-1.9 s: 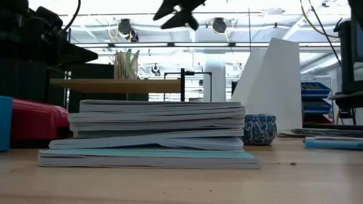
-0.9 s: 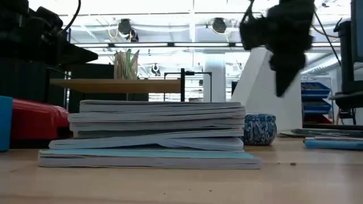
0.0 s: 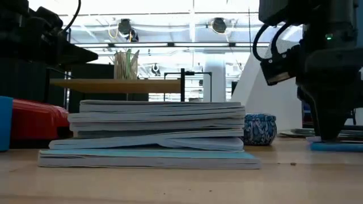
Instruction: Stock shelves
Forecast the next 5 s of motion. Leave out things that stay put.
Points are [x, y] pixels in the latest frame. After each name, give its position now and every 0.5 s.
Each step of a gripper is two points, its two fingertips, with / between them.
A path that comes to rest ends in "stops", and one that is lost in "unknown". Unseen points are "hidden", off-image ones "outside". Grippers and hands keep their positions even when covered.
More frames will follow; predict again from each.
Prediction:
lilac pen: [339, 139] [340, 139] [334, 139] [333, 139] [334, 139] [331, 139] [328, 139] [325, 139] [321, 140] stops
right gripper: [328, 142]/[320, 138] [332, 141]/[326, 139] [320, 136]/[315, 133] [320, 129]/[313, 126] [329, 122]/[320, 119] [333, 128]/[325, 126] [338, 135]/[329, 132] [342, 141]/[333, 139] [332, 124]/[328, 123] [319, 117]/[315, 116] [299, 123]/[289, 125]

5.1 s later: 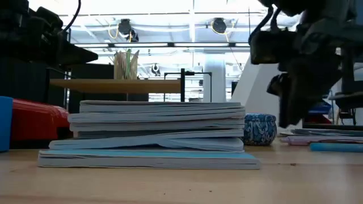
lilac pen: [320, 140] [325, 140] [331, 140] [334, 133] [297, 105] [233, 63] [176, 37] [137, 26] [132, 35] [126, 55] [125, 60]
right gripper: [294, 125]/[283, 127] [287, 139]/[279, 137] [288, 144]/[281, 142] [287, 133]/[282, 132] [257, 98]/[255, 96] [204, 46]/[207, 45] [165, 15]/[168, 16] [136, 2]/[137, 5] [132, 15]/[133, 17] [129, 23]/[129, 28] [158, 10]/[163, 17]

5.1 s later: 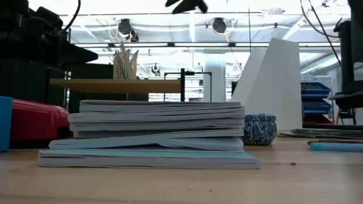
right gripper: [166, 6]/[172, 13] [191, 10]/[196, 14] [217, 13]/[220, 14] [261, 46]/[258, 46] [319, 97]/[306, 100] [339, 110]/[327, 111] [350, 112]/[340, 112] [361, 115]/[353, 113] outside outside [256, 60]/[250, 61]

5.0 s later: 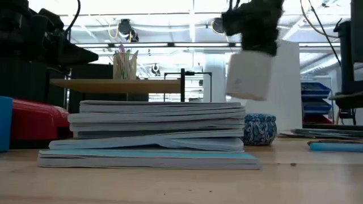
succulent in white pot: [250, 70] [231, 88] [212, 105] [203, 112] stops
white file holder: [269, 89] [269, 89] [269, 89] [269, 89] [269, 89] [270, 89] [271, 89] [272, 89] [276, 89] [281, 88] [281, 89]
right gripper: [256, 60]/[250, 61] [236, 81]/[231, 81] [216, 102]/[212, 100] [209, 111]/[204, 109] [212, 107]/[205, 106] [224, 102]/[219, 100] [240, 97]/[238, 96] [256, 93]/[258, 91] [269, 90]/[271, 89] [282, 87]/[284, 86] [284, 103]/[286, 101]

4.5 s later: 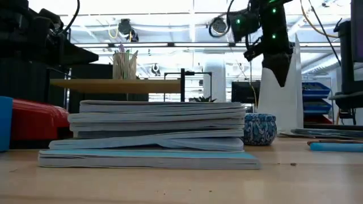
right gripper: [282, 87]/[284, 86] [284, 103]/[286, 101] [286, 119]/[288, 117] [285, 122]/[287, 119] [287, 121]/[288, 119] [287, 116]/[287, 113] [272, 94]/[269, 91] [294, 99]/[289, 97] [314, 112]/[302, 111] [316, 125]/[305, 121] [321, 104]/[314, 104]

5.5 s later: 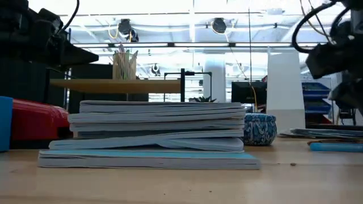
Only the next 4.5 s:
brown pencils: [341, 142] [342, 142] [343, 142] [343, 142] [341, 131] [327, 113] [263, 66] [211, 38] [174, 30] [140, 28]
right gripper: [362, 140]/[362, 136] [362, 143]/[362, 139] [362, 146]/[362, 142] [362, 144]/[362, 142] [362, 132]/[360, 130] [347, 114]/[343, 112] [269, 70]/[270, 67] [209, 43]/[212, 41] [172, 33]/[174, 33] [137, 31]/[140, 31]

